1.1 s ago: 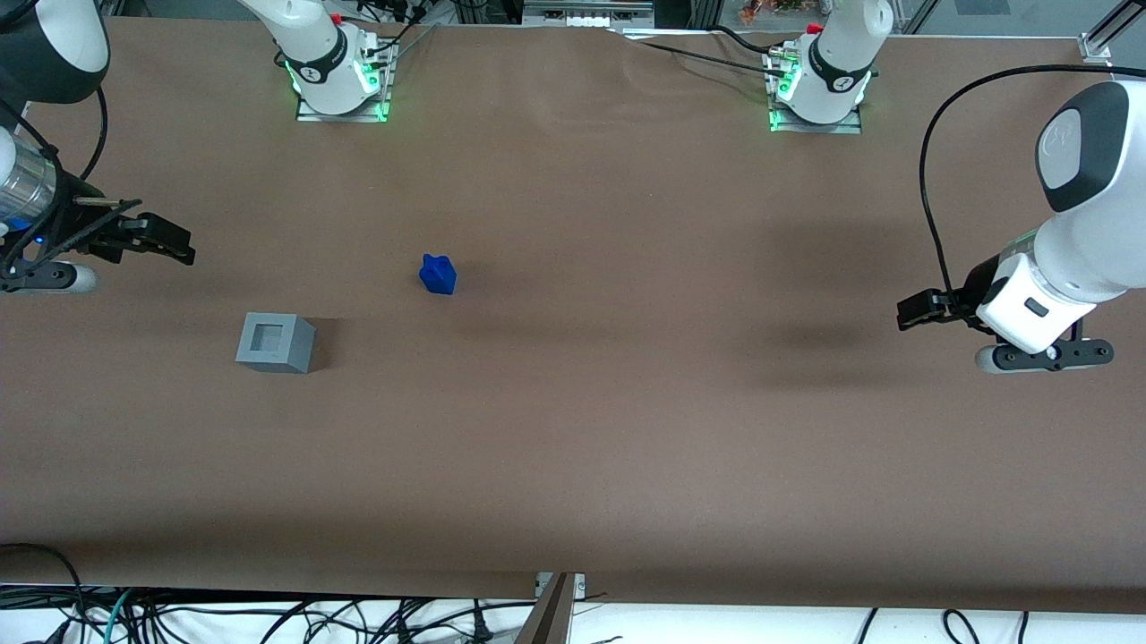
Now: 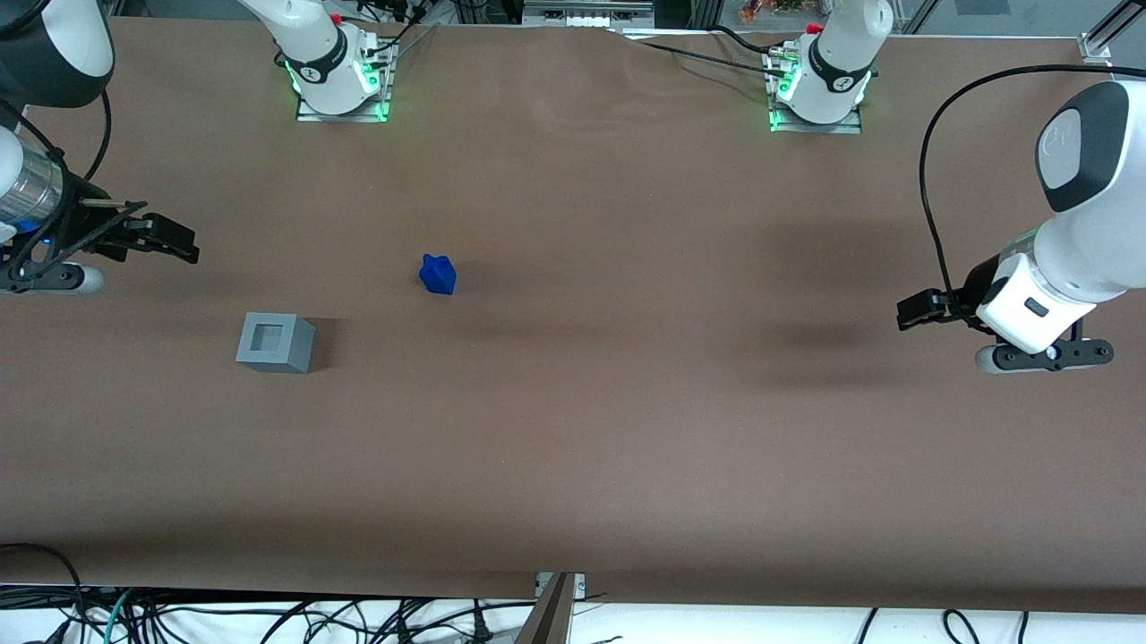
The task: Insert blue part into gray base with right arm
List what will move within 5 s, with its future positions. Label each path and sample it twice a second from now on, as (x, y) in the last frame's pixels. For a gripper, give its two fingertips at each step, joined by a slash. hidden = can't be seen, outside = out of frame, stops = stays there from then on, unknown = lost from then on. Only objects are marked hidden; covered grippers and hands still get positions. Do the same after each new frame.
blue part: (437, 274) (437, 274) (437, 274) (437, 274) (437, 274) (437, 274) (437, 274) (437, 274) (435, 276) (399, 284) (273, 307)
gripper: (129, 256)/(194, 257) (131, 256)/(196, 257) (132, 256)/(197, 257) (145, 254)/(208, 254) (226, 266)/(286, 268) (333, 285)/(385, 292) (391, 279)/(438, 288) (406, 272)/(450, 279) (419, 274)/(446, 279) (383, 282)/(408, 287) (246, 308)/(275, 307)

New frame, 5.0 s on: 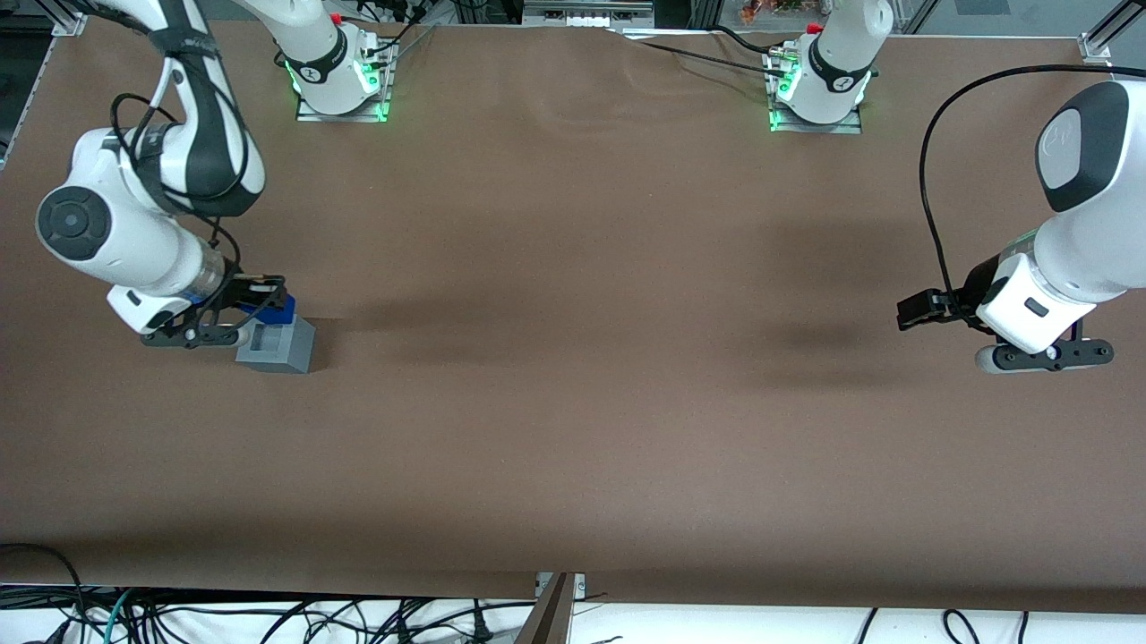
blue part: (274, 306) (256, 322) (260, 331) stops
gripper: (251, 307)/(280, 306) (235, 323)/(263, 321) (235, 331)/(263, 329) (235, 336)/(263, 335) (235, 335)/(263, 333) (240, 331)/(268, 330) (245, 331)/(272, 330) (247, 332)/(274, 331) (245, 332)/(278, 332) (214, 336)/(267, 334) (104, 266)/(168, 263)

